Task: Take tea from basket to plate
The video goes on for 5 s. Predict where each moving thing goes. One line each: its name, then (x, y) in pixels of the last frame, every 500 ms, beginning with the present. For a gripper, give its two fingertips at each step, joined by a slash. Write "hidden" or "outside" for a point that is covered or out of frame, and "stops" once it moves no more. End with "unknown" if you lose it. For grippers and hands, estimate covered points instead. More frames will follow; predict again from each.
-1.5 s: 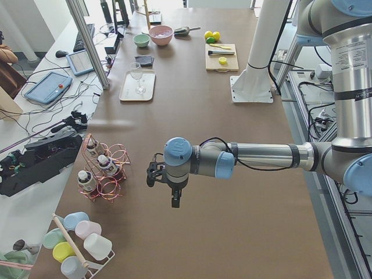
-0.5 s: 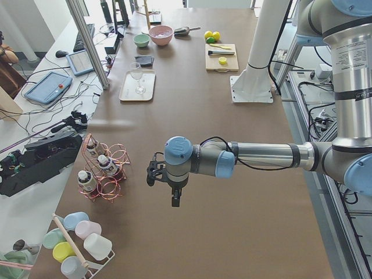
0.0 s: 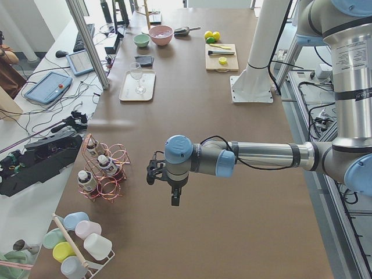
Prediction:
robot's left gripper: (176, 201)/(178, 181) (175, 198)/(178, 178) (168, 196)/(169, 175) (152, 185)/(145, 165) (123, 167)/(105, 152) (104, 158)/(82, 147) (94, 152)/(70, 145) (94, 147)/(71, 141) (95, 147)/(75, 143) (94, 148)/(78, 144) (92, 150)/(83, 148)
robot's right gripper: (183, 4)/outside (183, 4)/outside (182, 4)/outside (181, 4)/outside (176, 5)/(177, 1) (170, 9)/(168, 5) (167, 12)/(162, 8) (168, 16)/(160, 12) (167, 24)/(158, 18) (173, 28)/(162, 24) (178, 29)/(166, 25)

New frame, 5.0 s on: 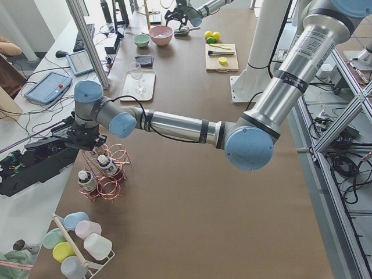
copper wire basket: (105, 170) (109, 160) (112, 150) (133, 134) (158, 117) (180, 102) (184, 91) (187, 80) (189, 74) stops
tea bottle: (98, 152) (102, 142) (106, 133) (125, 119) (148, 104) (169, 90) (174, 80) (179, 70) (181, 65) stops
tea bottle: (110, 168) (115, 158) (119, 148) (140, 132) (164, 115) (186, 99) (190, 89) (194, 78) (196, 73) stops
tea bottle: (89, 184) (92, 173) (96, 163) (119, 146) (147, 129) (171, 112) (176, 101) (181, 90) (183, 83) stops
robot's left gripper: (92, 150)/(83, 148) (87, 146)/(82, 145) (96, 127)/(90, 126) (124, 104)/(119, 103) (154, 84)/(149, 84) (176, 72)/(172, 72) (184, 56)/(180, 56) (186, 50)/(182, 50) (188, 51)/(184, 51) (190, 52)/(186, 52) (191, 51)/(188, 51)
robot's right gripper: (178, 29)/(166, 25) (181, 28)/(168, 25) (181, 27)/(169, 24) (182, 27)/(169, 24) (183, 26)/(170, 23) (183, 26)/(171, 23) (185, 25)/(173, 23) (186, 25)/(174, 22) stops

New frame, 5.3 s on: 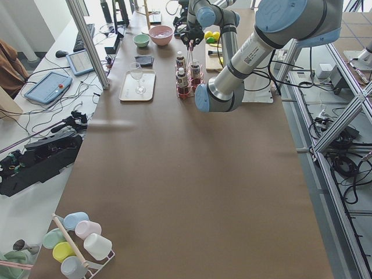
tea bottle: (181, 65) (181, 65) (181, 65) (181, 65) (181, 65) (181, 65) (181, 63) (181, 60) (181, 57) (174, 46) (166, 39)
robot's right gripper: (188, 31)/(175, 30) (188, 42)/(175, 42) (186, 49)/(174, 48) (185, 52)/(172, 50) (184, 53)/(172, 52) (180, 55)/(175, 54) (180, 54)/(176, 54) (181, 51)/(176, 51) (180, 46)/(175, 45) (175, 29)/(170, 29) (163, 22)/(158, 20)

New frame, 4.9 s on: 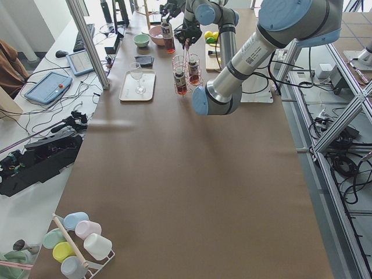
copper wire basket: (187, 71) (177, 86) (167, 100) (157, 114) (130, 135) (122, 145) (116, 155) (111, 162) stops
tea bottle: (168, 37) (161, 44) (154, 51) (148, 59) (145, 66) stops
tea bottle: (194, 70) (183, 84) (173, 98) (163, 112) (136, 133) (129, 144) (124, 153) (119, 161) stops
tea bottle: (180, 81) (169, 95) (157, 110) (145, 125) (115, 145) (106, 156) (98, 168) (92, 176) stops
robot's left gripper: (187, 50)/(184, 50) (178, 51)/(174, 51) (162, 71)/(157, 71) (146, 91)/(141, 90) (122, 110)/(117, 109) (95, 134)/(90, 133) (88, 144)/(82, 143) (90, 148)/(75, 144) (95, 140)/(72, 134) (126, 144)/(110, 131) (142, 163)/(134, 145)
robot's right gripper: (167, 20)/(162, 20) (150, 31)/(146, 29) (142, 46)/(138, 43) (143, 54)/(140, 52) (144, 55)/(140, 53) (148, 54)/(139, 49) (151, 48)/(140, 44) (160, 35)/(148, 33) (169, 31)/(158, 29) (179, 30)/(170, 29) (191, 24)/(184, 23)

